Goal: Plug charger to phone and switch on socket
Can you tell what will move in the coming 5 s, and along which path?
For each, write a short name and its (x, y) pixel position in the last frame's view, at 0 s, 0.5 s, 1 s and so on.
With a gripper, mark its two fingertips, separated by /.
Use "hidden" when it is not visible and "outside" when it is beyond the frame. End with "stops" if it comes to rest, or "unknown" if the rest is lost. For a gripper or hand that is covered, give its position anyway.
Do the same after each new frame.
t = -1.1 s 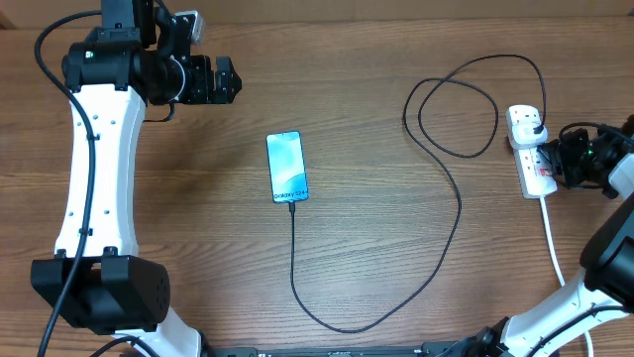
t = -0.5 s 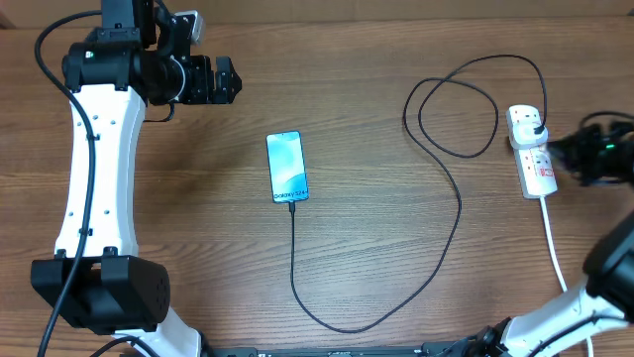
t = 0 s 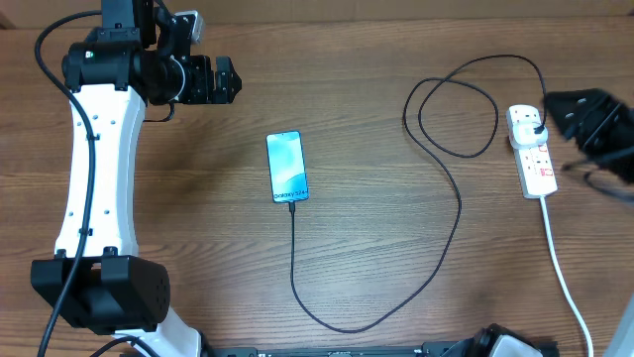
robot's left gripper: (192, 89)/(239, 85) (192, 89)/(239, 85) (192, 89)/(239, 85) (192, 89)/(239, 85) (192, 89)/(239, 85) (192, 89)/(239, 85) (192, 89)/(239, 85) (192, 89)/(239, 85) (192, 89)/(239, 85) (162, 109)/(217, 108) (142, 146)/(203, 148)
robot's right gripper: (540, 102)/(567, 121) (512, 178)/(564, 191) (495, 189)/(548, 192) (462, 187)/(519, 168) (447, 198)/(502, 175) (436, 210)/(487, 187) (433, 216)/(482, 194) stops

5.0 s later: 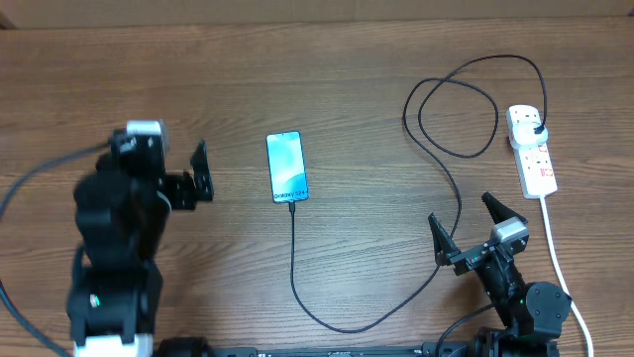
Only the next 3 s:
robot's left gripper: (142, 146)/(203, 148) (154, 183)/(213, 187) (165, 205)/(220, 208) stops

